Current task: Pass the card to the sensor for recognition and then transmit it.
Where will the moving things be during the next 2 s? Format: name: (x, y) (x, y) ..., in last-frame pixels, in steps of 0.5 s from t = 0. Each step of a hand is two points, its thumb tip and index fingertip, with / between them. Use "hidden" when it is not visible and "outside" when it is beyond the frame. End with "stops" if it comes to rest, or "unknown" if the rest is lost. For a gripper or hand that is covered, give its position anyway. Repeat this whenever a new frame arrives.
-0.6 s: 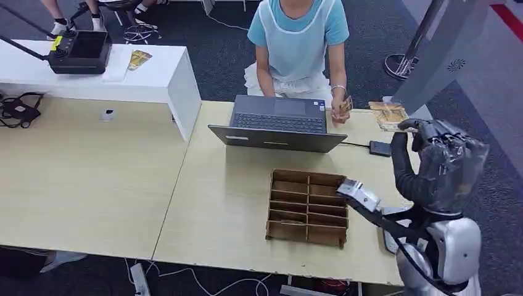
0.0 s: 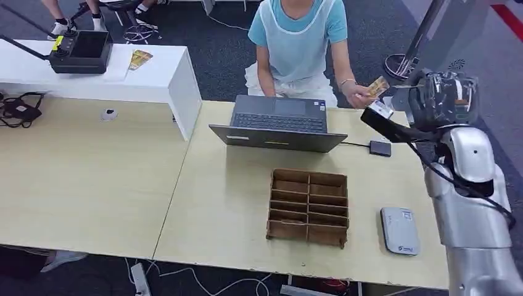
yellow printed card: (377, 87) (403, 74) (404, 75) (391, 87) (363, 101)
five-fingered robot hand: (395, 98)/(411, 76) (409, 95)/(418, 67) (409, 96)/(419, 71) (408, 100)/(421, 68) (409, 103)/(429, 55)
human hand on the right: (370, 92)/(376, 97) (399, 77)/(405, 84) (398, 81)/(405, 87) (385, 91)/(391, 97) (359, 103)/(361, 110)

